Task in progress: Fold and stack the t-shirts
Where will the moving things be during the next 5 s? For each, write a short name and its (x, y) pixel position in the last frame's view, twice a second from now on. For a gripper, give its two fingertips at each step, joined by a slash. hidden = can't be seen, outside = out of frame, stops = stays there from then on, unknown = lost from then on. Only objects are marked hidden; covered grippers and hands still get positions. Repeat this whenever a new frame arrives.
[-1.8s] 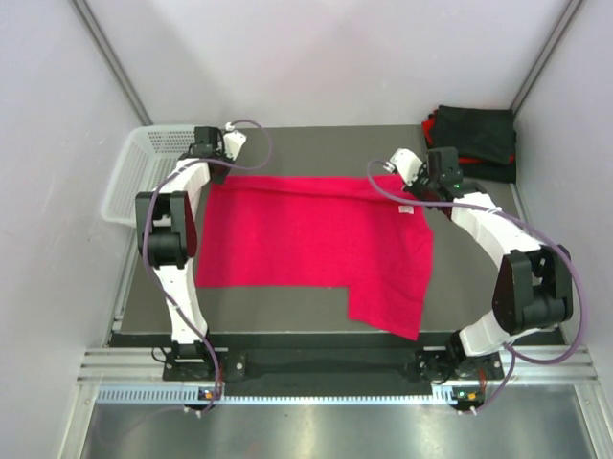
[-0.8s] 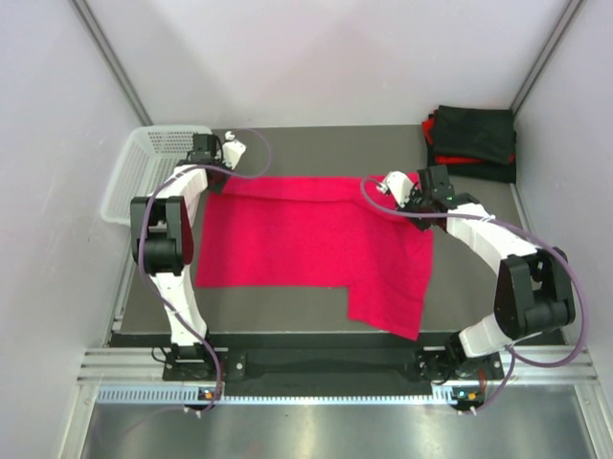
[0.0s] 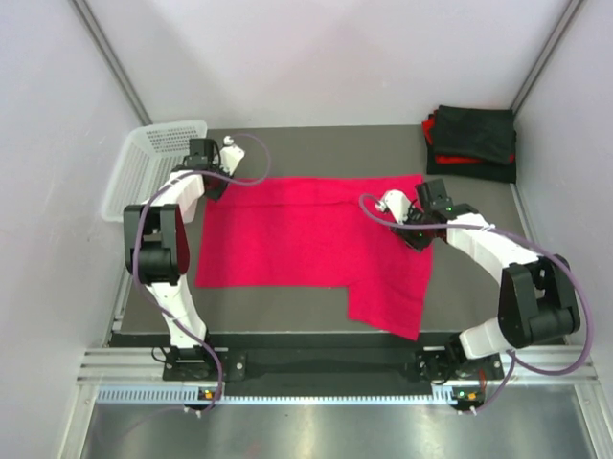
robot's left gripper: (210, 190)/(218, 195) (214, 181)/(221, 185) (218, 196)/(225, 200) (219, 191)/(228, 196) (225, 194)/(234, 199) (229, 191)/(238, 197) (229, 190)/(238, 195) (231, 182)/(239, 187) (233, 187)/(241, 191) stops
robot's right gripper: (409, 244)/(415, 237) (388, 205)/(393, 199) (382, 206)/(388, 200) (377, 203)/(383, 197) (373, 205)/(379, 200) (374, 204)/(375, 204) (358, 212)/(360, 210) (366, 212)/(367, 210) (406, 189)/(409, 187) (422, 180)/(428, 177) (420, 178)/(425, 176)

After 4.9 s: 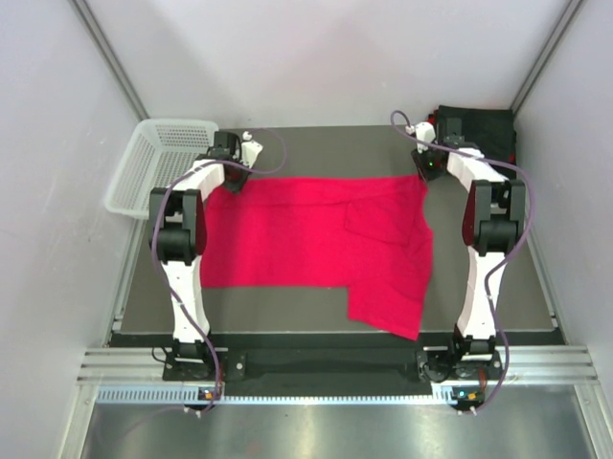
bright red t-shirt: (320, 240) (320, 240) (322, 237) (325, 228) stops
robot's left gripper: (233, 187)/(240, 191) (233, 187)/(240, 191) (231, 182)/(237, 186) (235, 172)/(240, 176) (212, 119)/(232, 129) (211, 195)/(228, 207) (208, 207)/(225, 219) (203, 210)/(221, 222) (199, 214)/(216, 225) (198, 233)/(211, 249) (207, 262)/(216, 278)
robot's right gripper: (421, 178)/(425, 176) (419, 177)/(419, 177) (420, 173)/(420, 173) (424, 165)/(426, 163) (428, 152)/(439, 145) (427, 250)/(429, 241) (423, 310)/(419, 302) (421, 322)/(416, 314) (420, 321)/(416, 313) (417, 310)/(417, 310) (418, 307)/(418, 307)

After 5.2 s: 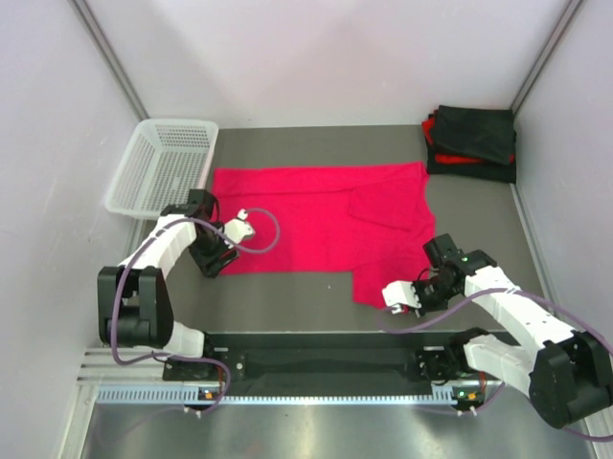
bright red t-shirt: (325, 228) (325, 228) (325, 227) (324, 225) (322, 214) (321, 204) (321, 199) stops
robot's left gripper: (206, 262)/(215, 277) (204, 267)/(213, 280) (206, 273)/(208, 276) (207, 271)/(207, 271) (207, 240)/(207, 240) (210, 219)/(210, 219) (215, 193)/(215, 193) (216, 196)/(216, 196) (215, 193)/(215, 193) (214, 185)/(224, 197) (240, 204)/(244, 209)
robot's right gripper: (418, 308)/(418, 308) (418, 308)/(418, 308) (417, 308)/(417, 308) (418, 290)/(418, 290) (429, 229)/(429, 229) (423, 186)/(423, 186) (417, 159)/(417, 159) (412, 151)/(412, 151) (408, 149)/(408, 149) (403, 147)/(413, 138) (392, 180)/(398, 170)

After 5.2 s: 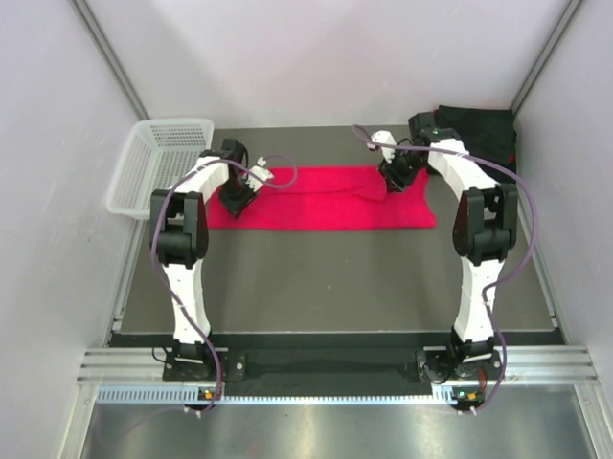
robot's left gripper: (233, 214)/(237, 219) (229, 217)/(233, 221) (228, 216)/(233, 221) (226, 217)/(232, 223) (223, 217)/(230, 224) (223, 217)/(230, 224) (222, 217)/(229, 224) (222, 218)/(229, 225) (222, 218)/(229, 225) (222, 218)/(229, 225) (224, 201)/(237, 216)
robot's right gripper: (388, 192)/(393, 183) (388, 202)/(393, 193) (375, 177)/(380, 168) (376, 144)/(385, 134) (390, 216)/(393, 204) (386, 199)/(387, 187) (381, 203)/(381, 194) (381, 197)/(381, 194) (378, 190)/(378, 190) (350, 169)/(351, 161) (359, 149)/(366, 134)

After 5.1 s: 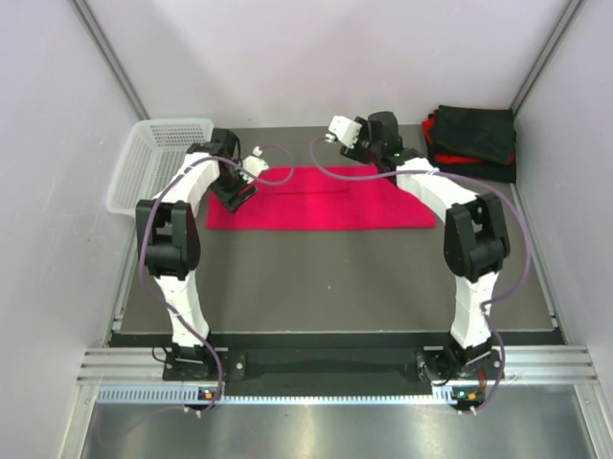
bright red t-shirt: (322, 197) (322, 197) (322, 197) (322, 197) (322, 197) (323, 199) (325, 206) (325, 215) (325, 217) (325, 220) (326, 224)
robot's left gripper: (223, 199)/(234, 213) (207, 224)/(210, 236) (207, 217)/(210, 230) (207, 219)/(211, 233) (213, 219)/(216, 231) (214, 230)/(214, 230) (224, 254)/(224, 254) (237, 279)/(237, 279) (236, 283)/(236, 283) (236, 287)/(236, 287) (241, 291)/(241, 291)
robot's right gripper: (362, 149)/(369, 133) (369, 172)/(379, 158) (371, 180)/(382, 166) (370, 181)/(380, 167) (370, 184)/(380, 169) (372, 184)/(382, 171) (403, 183)/(418, 176) (430, 226)/(444, 224) (427, 222)/(439, 223) (429, 209)/(440, 210) (431, 196)/(432, 196)

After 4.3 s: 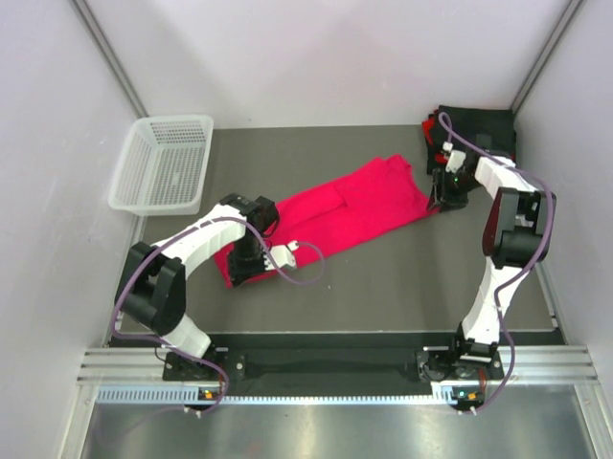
bright red t-shirt: (325, 219) (326, 223) (327, 226) (330, 229) (337, 229) (344, 235) stops
robot's left gripper: (235, 287)/(235, 287) (236, 288)/(236, 288) (263, 300)/(263, 300) (300, 312)/(300, 312) (323, 316)/(323, 316) (339, 325)/(339, 326) (373, 249)/(375, 270) (314, 162)/(325, 166) (322, 168)/(331, 168) (328, 176)/(335, 175) (337, 178)/(337, 178)
robot's right gripper: (429, 210)/(440, 211) (432, 209)/(434, 210) (418, 178)/(418, 178) (406, 171)/(407, 171) (415, 158)/(416, 158) (412, 155)/(412, 155) (411, 156)/(423, 153) (420, 155)/(435, 152) (419, 205)/(434, 201) (422, 194)/(437, 189) (424, 194)/(438, 189)

